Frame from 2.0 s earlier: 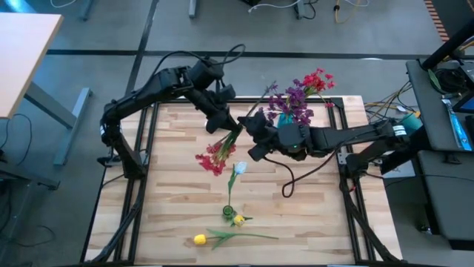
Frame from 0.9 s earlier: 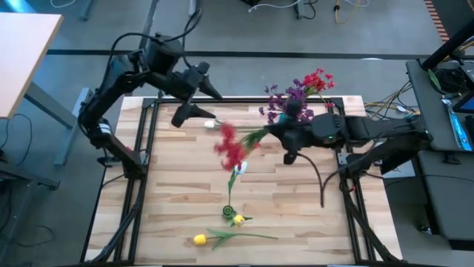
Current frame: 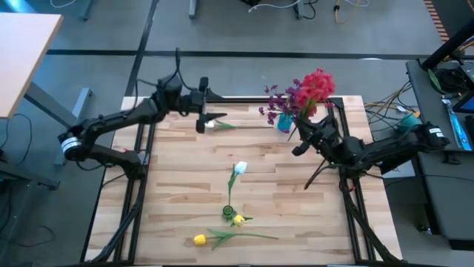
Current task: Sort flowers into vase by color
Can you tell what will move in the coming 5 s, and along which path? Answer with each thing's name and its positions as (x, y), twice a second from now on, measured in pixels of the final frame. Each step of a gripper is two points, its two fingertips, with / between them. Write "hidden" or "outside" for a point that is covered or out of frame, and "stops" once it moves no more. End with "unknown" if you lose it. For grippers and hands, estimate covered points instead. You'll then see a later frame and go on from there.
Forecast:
red flower bunch with long green stem: (310, 99) (307, 92) (301, 89) (302, 88) (302, 87) (303, 88) (300, 95) (293, 114) (276, 126) (277, 121) (286, 104)
robot's left gripper: (228, 100)/(227, 113) (230, 101)/(230, 113) (230, 103)/(230, 115) (233, 102)/(233, 113) (239, 100)/(239, 110) (242, 100)/(241, 111) (237, 97)/(237, 108) (227, 97)/(226, 109) (229, 102)/(227, 114) (230, 106)/(228, 117) (232, 107)/(230, 119)
robot's right gripper: (295, 118)/(295, 118) (294, 107)/(294, 107) (291, 100)/(291, 100) (293, 101)/(293, 101) (293, 103)/(293, 103) (296, 99)/(296, 99) (295, 110)/(295, 110) (291, 131)/(291, 130) (281, 153)/(281, 153) (284, 142)/(284, 142) (289, 126)/(289, 126)

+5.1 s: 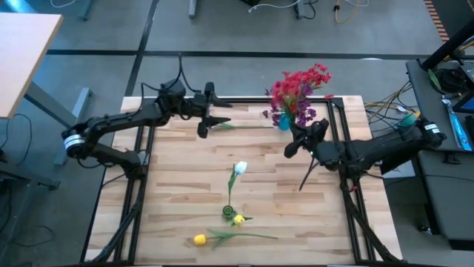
red flower bunch with long green stem: (289, 100) (302, 79) (300, 76) (298, 73) (296, 74) (294, 76) stops
robot's left gripper: (233, 108)/(231, 119) (233, 107)/(232, 119) (233, 106)/(232, 118) (235, 108)/(234, 119) (242, 100)/(241, 109) (254, 101)/(253, 111) (259, 103)/(259, 113) (265, 112)/(266, 121) (268, 117)/(270, 126) (275, 121)/(276, 130) (278, 120)/(280, 129)
robot's right gripper: (289, 122)/(289, 122) (292, 101)/(293, 101) (292, 94)/(293, 94) (292, 93)/(292, 93) (291, 94)/(291, 94) stops

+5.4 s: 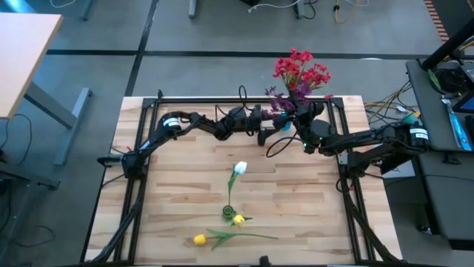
robot's left gripper: (278, 118)/(280, 129) (281, 115)/(285, 129) (283, 114)/(287, 128) (283, 113)/(287, 127) (287, 108)/(291, 123) (286, 107)/(291, 121) (286, 108)/(290, 120) stops

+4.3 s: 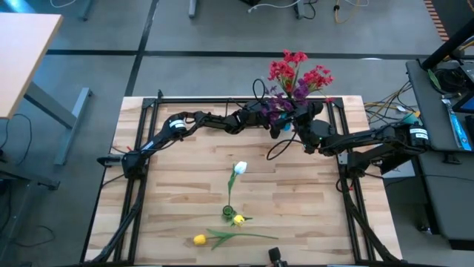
red flower bunch with long green stem: (287, 78) (289, 78) (288, 78) (287, 79) (287, 79) (289, 78) (297, 72) (299, 69) (298, 68) (290, 70) (299, 71)
robot's right gripper: (287, 97)/(287, 97) (288, 97)/(288, 97) (288, 97)/(288, 97) (288, 97)/(288, 97) (288, 97)/(288, 97) (288, 97)/(288, 97) (294, 92)/(294, 92) (296, 87)/(297, 87) (295, 86)/(295, 86) (290, 88)/(290, 88) (294, 88)/(294, 88)

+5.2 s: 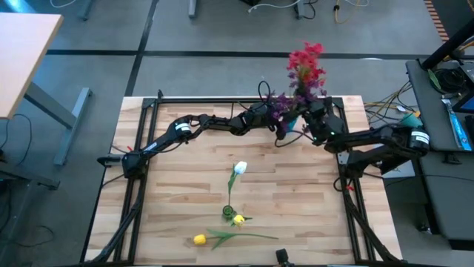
red flower bunch with long green stem: (304, 71) (310, 78) (297, 77) (289, 74) (300, 70) (306, 72) (304, 74) (303, 74) (298, 75) (294, 78) (290, 87)
robot's left gripper: (293, 114)/(295, 119) (293, 114)/(295, 119) (294, 114)/(295, 119) (294, 114)/(295, 119) (293, 114)/(295, 120) (293, 111)/(296, 120) (292, 109)/(296, 118) (287, 111)/(290, 120) (278, 117)/(280, 126) (269, 118)/(272, 127) (256, 112)/(259, 122)
robot's right gripper: (298, 89)/(298, 89) (301, 93)/(302, 93) (293, 91)/(294, 91) (290, 91)/(290, 91) (297, 89)/(297, 89) (303, 93)/(303, 93) (302, 96)/(302, 96) (301, 95)/(301, 95) (295, 98)/(296, 98) (295, 99)/(295, 99) (289, 105)/(289, 105)

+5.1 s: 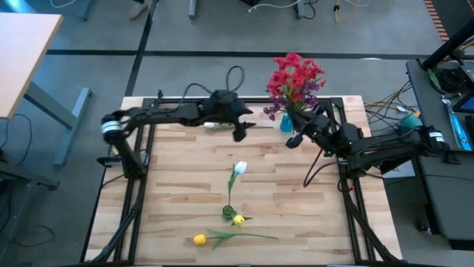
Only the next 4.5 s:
red flower bunch with long green stem: (290, 89) (294, 101) (287, 107) (285, 106) (295, 89) (295, 90) (299, 93) (302, 95) (309, 93) (316, 89)
robot's left gripper: (253, 113)/(256, 124) (254, 118)/(251, 133) (282, 125)/(277, 137) (282, 128)/(281, 129) (281, 127)/(281, 127) (280, 126)/(280, 126) (280, 125)/(280, 126) (280, 118)/(275, 130) (277, 127)/(274, 141) (276, 127)/(277, 139)
robot's right gripper: (288, 107)/(288, 107) (285, 115)/(285, 115) (276, 115)/(276, 115) (278, 112)/(278, 112) (277, 116)/(280, 109) (280, 118)/(282, 112) (280, 116)/(280, 115) (287, 118)/(287, 118) (299, 118)/(299, 118) (305, 113)/(305, 113)

